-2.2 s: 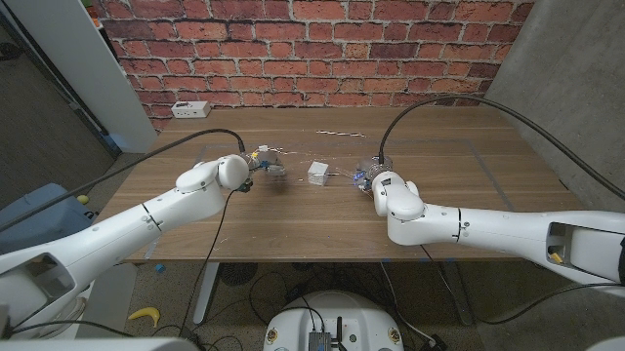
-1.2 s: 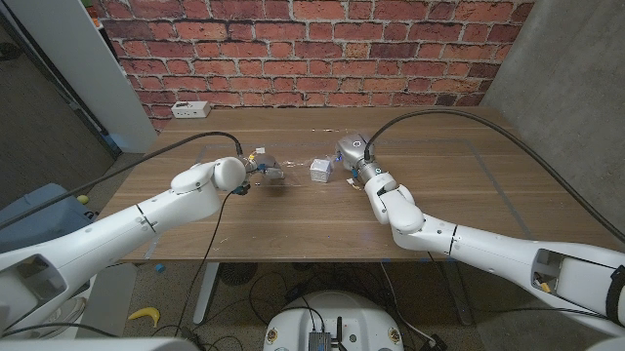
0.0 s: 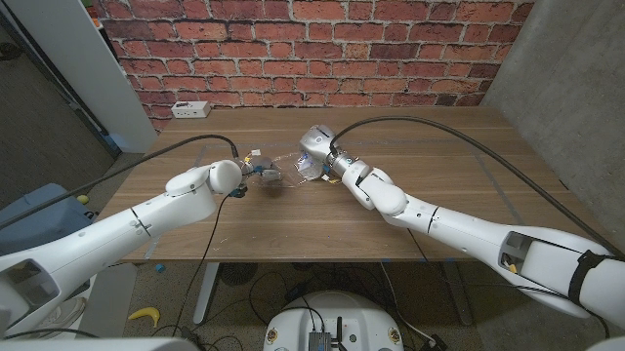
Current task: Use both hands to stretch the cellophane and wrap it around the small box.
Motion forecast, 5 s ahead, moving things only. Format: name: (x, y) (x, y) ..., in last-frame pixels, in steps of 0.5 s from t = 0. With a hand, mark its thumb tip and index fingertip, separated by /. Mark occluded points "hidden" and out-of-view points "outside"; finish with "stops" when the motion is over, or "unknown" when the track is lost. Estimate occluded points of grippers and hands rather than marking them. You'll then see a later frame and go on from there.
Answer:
small white box: (310, 167) (303, 169) (297, 170) (291, 171) stops
clear cellophane sheet: (294, 167) (288, 168) (280, 169) (272, 169) (268, 170) stops
left robot hand: (279, 176)/(272, 167) (278, 175)/(271, 166) (274, 173)/(268, 164) (271, 169)/(263, 160) (267, 161)/(258, 154) (263, 153)/(254, 148) (259, 144)/(250, 141) (256, 144)/(245, 143) (256, 151)/(243, 150) (264, 159)/(250, 157) (269, 162)/(259, 159)
right robot hand: (302, 158)/(302, 149) (293, 159)/(291, 150) (285, 160)/(281, 151) (277, 159)/(271, 148) (273, 160)/(266, 142) (272, 161)/(267, 137) (271, 162)/(267, 132) stops

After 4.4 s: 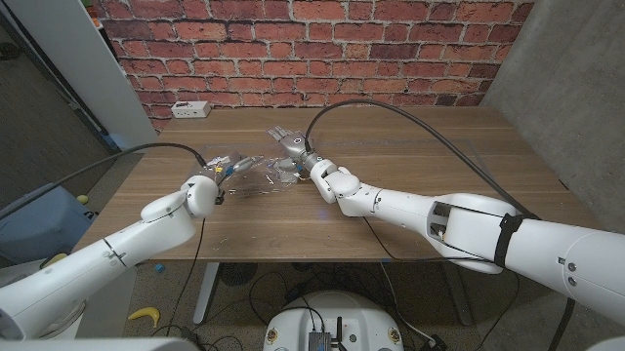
small white box: (287, 174) (289, 172) (290, 171) (292, 167) (293, 167) (295, 168) (297, 169) (299, 169) stops
clear cellophane sheet: (263, 175) (265, 174) (267, 173) (271, 169) (273, 168) (274, 166) (276, 166) stops
left robot hand: (263, 158)/(248, 157) (268, 161)/(257, 159) (273, 165)/(266, 161) (273, 164)/(268, 161) (275, 164)/(269, 160) (276, 164)/(270, 160) (277, 164)/(271, 160) (277, 164)/(271, 160) (278, 165)/(272, 160) (278, 160)/(272, 155) (277, 147)/(272, 142)
right robot hand: (273, 164)/(268, 132) (275, 162)/(270, 131) (276, 160)/(272, 131) (276, 146)/(277, 135) (281, 149)/(280, 144) (285, 151)/(283, 153) (288, 151)/(285, 154) (288, 146)/(287, 144) (289, 141)/(289, 135) (295, 136)/(294, 124) (307, 129)/(305, 113)

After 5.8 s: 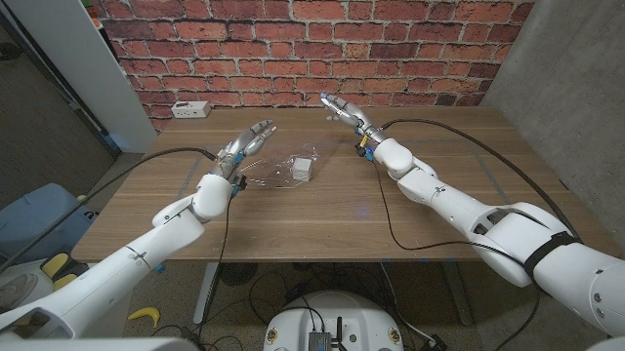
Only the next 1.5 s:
left robot hand: (275, 128)/(271, 121) (265, 134)/(268, 118) (261, 139)/(264, 116) (260, 137)/(261, 114)
right robot hand: (327, 118)/(321, 96) (337, 117)/(334, 93) (350, 120)/(350, 94) (360, 123)/(362, 97)

